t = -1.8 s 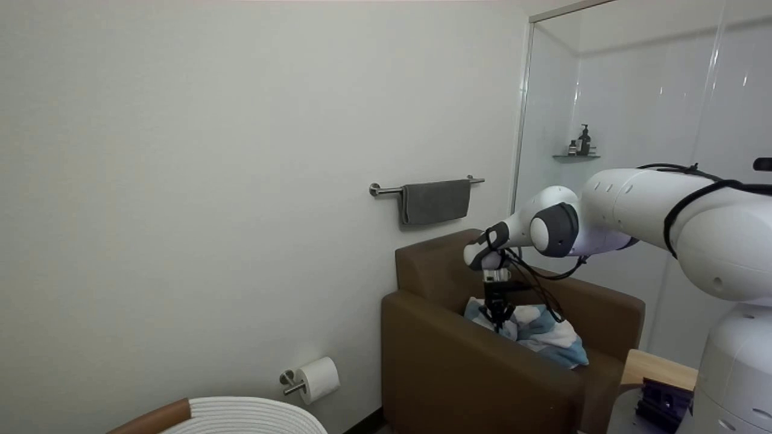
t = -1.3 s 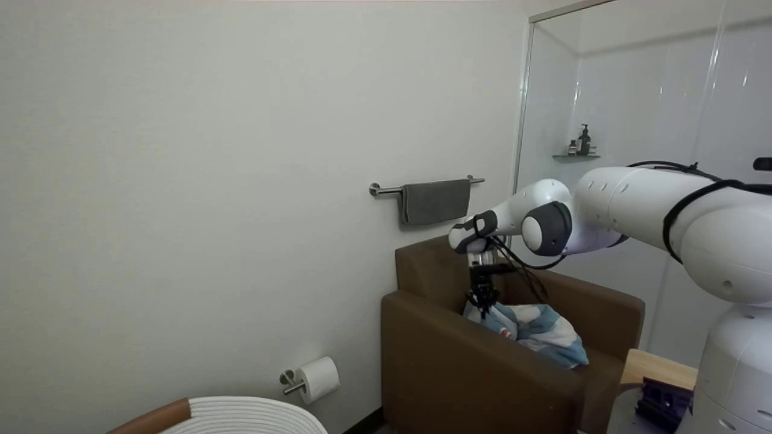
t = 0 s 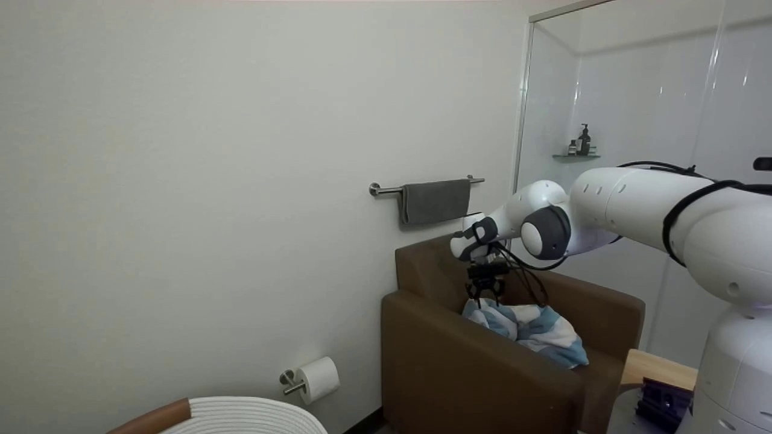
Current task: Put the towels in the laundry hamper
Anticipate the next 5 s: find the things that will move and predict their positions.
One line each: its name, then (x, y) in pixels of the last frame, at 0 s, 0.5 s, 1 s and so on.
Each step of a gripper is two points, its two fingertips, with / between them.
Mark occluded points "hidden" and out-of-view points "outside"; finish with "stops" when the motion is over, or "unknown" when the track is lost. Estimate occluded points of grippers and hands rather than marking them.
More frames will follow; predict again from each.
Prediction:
gripper: (498, 305)/(482, 308) (497, 317)/(473, 318) (509, 329)/(486, 332) (508, 340)/(496, 341) (501, 344)/(499, 344) (486, 330)/(483, 331) (461, 290)/(458, 290) (460, 284)/(453, 285) (496, 294)/(478, 295) (528, 284)/(506, 285) (556, 299)/(534, 300)

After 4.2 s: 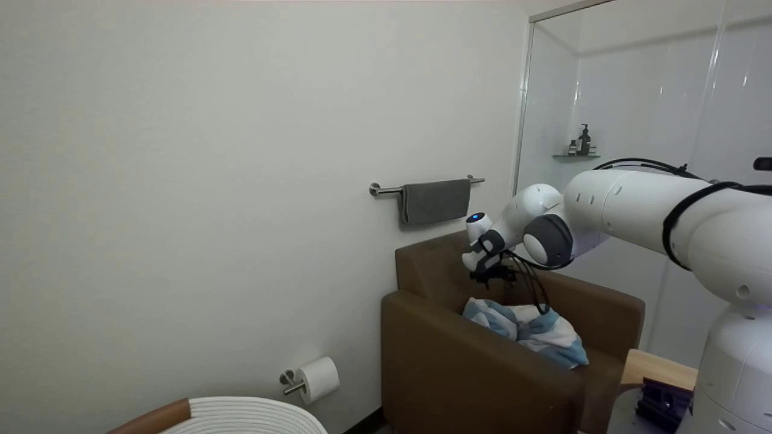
gripper: (511, 288)/(490, 289) (540, 288)/(518, 289) (553, 306)/(530, 308) (518, 316)/(494, 319) (494, 312)/(471, 314) (476, 310)/(454, 309) (491, 327)/(468, 328) (502, 336)/(478, 338) (501, 336)/(477, 338) (498, 339)/(479, 341) (494, 345)/(486, 346)

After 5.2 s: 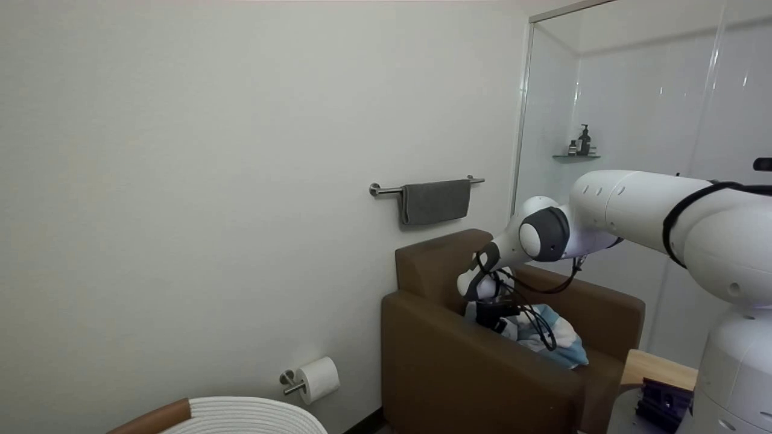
blue and white striped towel: (527, 334) (527, 332) (526, 330) (508, 318) (488, 300) (482, 296) (482, 297) (429, 282) (381, 254) (286, 231) (191, 270)
gripper: (492, 346)/(488, 347) (495, 349)/(492, 350) (487, 321)/(485, 321) (469, 280)/(467, 280) (459, 246)/(458, 246) (471, 235)/(470, 234) (456, 243)/(455, 243) (398, 223)/(398, 222) (347, 177)/(347, 176) (291, 104)/(291, 104) (277, 83)/(277, 82)

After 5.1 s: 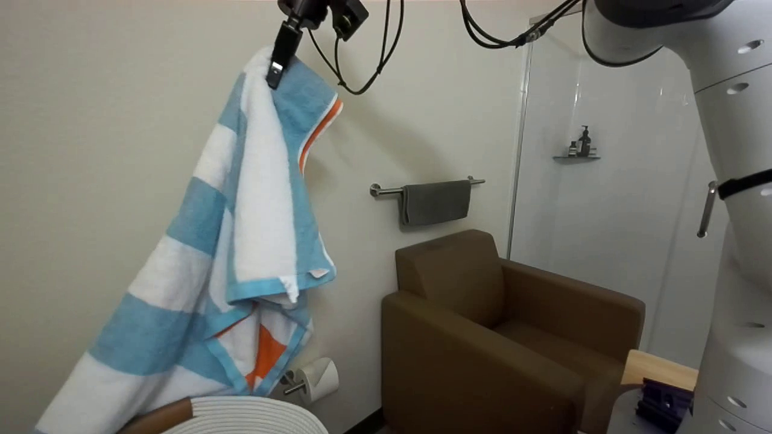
blue and white striped towel: (211, 268) (167, 235) (148, 215) (143, 204) (116, 207) (106, 234) (74, 265) (83, 268) (113, 262) (74, 288) (38, 320)
gripper: (270, 87)/(270, 86) (185, 32)/(185, 32) outside outside outside outside outside outside outside outside outside

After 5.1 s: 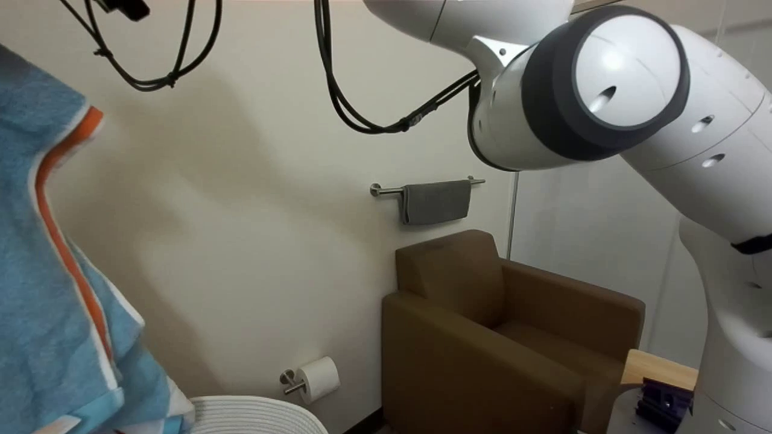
blue and white striped towel: (30, 328) (29, 338) (27, 349) (38, 351) (72, 335) (99, 325) (104, 340) (123, 360) (135, 353) (165, 339) (220, 337)
gripper: outside outside outside (4, 210)/(1, 212) (70, 184)/(65, 185) (91, 169)/(86, 170) (95, 199)/(89, 200) (118, 249)/(110, 250) (128, 242)/(118, 242) (166, 223)/(157, 224) (226, 199)/(218, 200)

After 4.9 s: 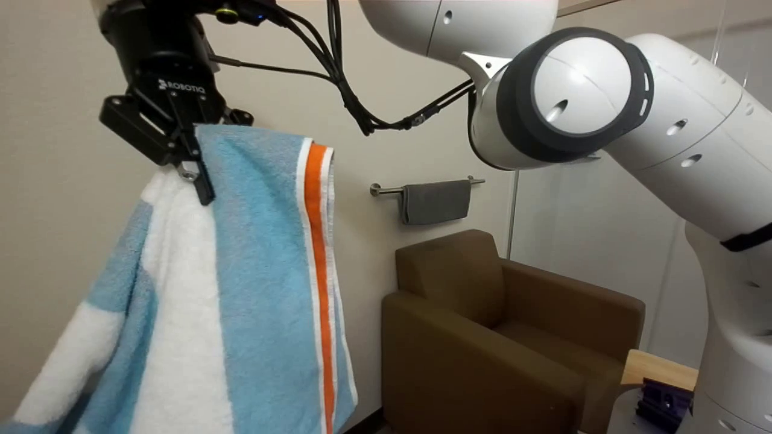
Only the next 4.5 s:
blue and white striped towel: (211, 323) (245, 376) hidden hidden hidden hidden hidden hidden hidden hidden
gripper: (223, 200)/(215, 201) (232, 200)/(212, 202) (231, 214)/(175, 221) (205, 227)/(126, 234) (198, 230)/(115, 239) (251, 174)/(192, 186) (281, 137)/(226, 145) (276, 148)/(221, 158) (293, 111)/(239, 118) (372, 61)/(329, 67)

